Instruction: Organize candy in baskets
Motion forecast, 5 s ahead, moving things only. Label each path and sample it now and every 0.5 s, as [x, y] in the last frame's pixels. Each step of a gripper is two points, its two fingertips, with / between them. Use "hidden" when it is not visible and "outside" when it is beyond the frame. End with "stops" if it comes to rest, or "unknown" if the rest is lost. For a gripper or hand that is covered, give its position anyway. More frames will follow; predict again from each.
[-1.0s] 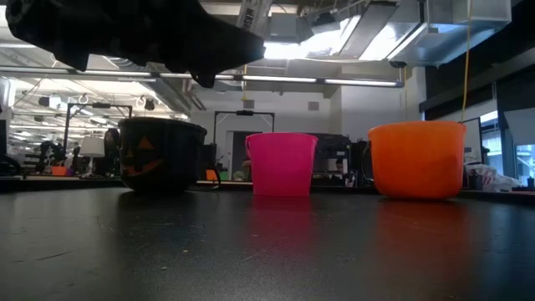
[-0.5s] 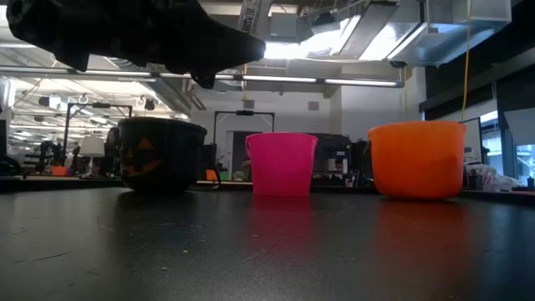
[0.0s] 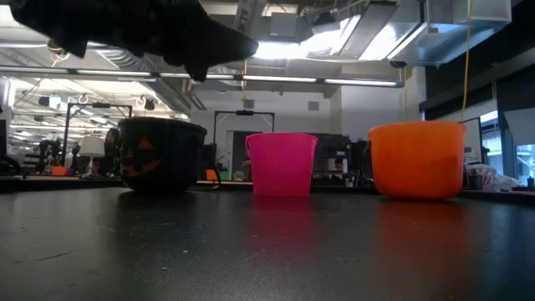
left gripper: [257, 44]/[255, 50] [228, 54]/[224, 59] [199, 63]/[194, 69] [170, 72]/[163, 78] outside outside [134, 9]/[132, 13] [135, 2]/[134, 6] [134, 0]/[131, 1] [130, 0]/[128, 0] [118, 0]/[115, 0]
right gripper: outside outside outside outside outside outside [435, 0]/[437, 0] [438, 43]/[440, 38] [438, 55]/[440, 50] [419, 75]/[421, 71] [413, 83]/[414, 79]

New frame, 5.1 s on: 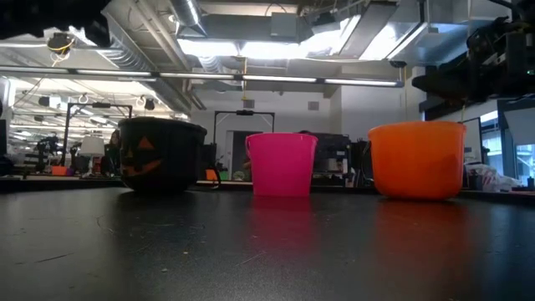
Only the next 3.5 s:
left gripper: [115, 0]/[112, 0] [131, 27]/[130, 31] [135, 34]/[135, 39] stops

